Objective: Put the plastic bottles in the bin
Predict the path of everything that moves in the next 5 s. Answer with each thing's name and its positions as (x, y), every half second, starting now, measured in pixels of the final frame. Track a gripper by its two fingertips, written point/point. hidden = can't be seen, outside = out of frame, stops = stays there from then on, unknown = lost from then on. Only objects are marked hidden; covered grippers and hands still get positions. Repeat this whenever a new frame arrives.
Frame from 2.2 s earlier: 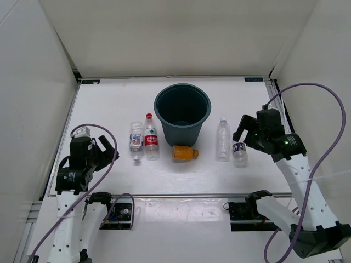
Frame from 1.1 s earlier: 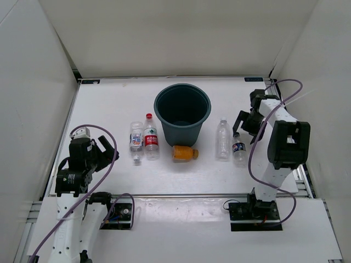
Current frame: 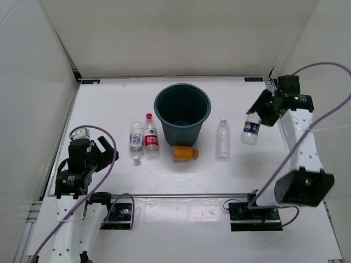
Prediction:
small Pepsi bottle: (252, 127) (218, 99) (192, 108) (181, 124) (180, 124) (180, 124) hidden hidden hidden hidden hidden
clear unlabelled bottle: (223, 139) (223, 139) (223, 139) (223, 139) (228, 140) (230, 114) (200, 99) (175, 117) (181, 125) (184, 124) (184, 124)
clear bottle with blue-white label: (137, 142) (137, 142) (137, 142) (137, 142) (137, 142) (137, 142) (137, 142) (137, 142) (139, 142) (141, 141) (136, 121)
robot's left gripper: (100, 162)/(117, 152) (100, 162)/(117, 152) (100, 162)/(117, 152) (100, 162)/(117, 152) (100, 162)/(117, 152) (101, 162)/(117, 152) (101, 162)/(118, 152) (105, 164)/(122, 154) (122, 144)/(136, 135) (132, 143)/(147, 138) (129, 140)/(140, 136)
robot's right gripper: (248, 113)/(258, 122) (198, 73)/(211, 78) (201, 79)/(220, 85) (226, 131)/(242, 142) (220, 141)/(235, 152) (223, 130)/(233, 137) (178, 87)/(192, 89) (195, 101)/(218, 104) (206, 122)/(227, 123) (216, 130)/(237, 129) (223, 134)/(243, 133)

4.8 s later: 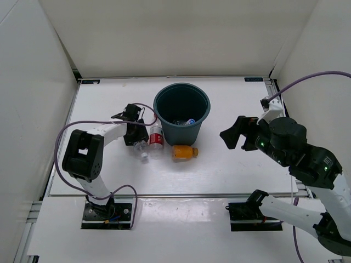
clear bottle with blue-white label: (140, 142) (132, 93) (183, 105) (176, 111) stops
bottle with red label and cap: (156, 136) (154, 136) (147, 138) (142, 139) (138, 139) (140, 141) (142, 98) (169, 86) (172, 101) stops
robot's left gripper: (134, 144)/(146, 140) (126, 92)/(137, 86) (174, 93)/(193, 92) (129, 92)/(149, 84) (125, 127)/(141, 120) (132, 139)/(147, 133) (133, 117)/(141, 113) (161, 65)/(174, 62) (149, 83)/(170, 78) (115, 117)/(134, 107) (114, 132)/(132, 123)
robot's right gripper: (221, 132)/(241, 131) (223, 138)/(243, 137) (225, 141)/(246, 139) (233, 142)/(254, 141) (231, 144)/(252, 143) (230, 146)/(250, 144) (229, 147)/(250, 145) (222, 149)/(243, 147) (219, 147)/(239, 142) (191, 167)/(203, 153) (179, 161)/(191, 147)

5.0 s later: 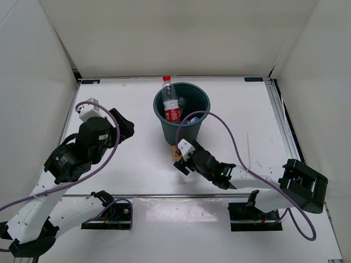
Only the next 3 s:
small orange bottle: (185, 152) (183, 157) (179, 164) (176, 167) (176, 175) (181, 168) (179, 128)
robot's left gripper: (114, 133)/(132, 124) (113, 137)/(131, 128) (114, 138)/(132, 129) (115, 138)/(133, 130) (110, 142)/(127, 132) (106, 145)/(122, 135) (103, 147)/(119, 137)
robot's right gripper: (179, 160)/(190, 147) (174, 161)/(184, 147) (173, 164)/(179, 155) (170, 167)/(177, 159) (168, 175)/(175, 168) (173, 176)/(181, 168) (176, 102)/(189, 96)

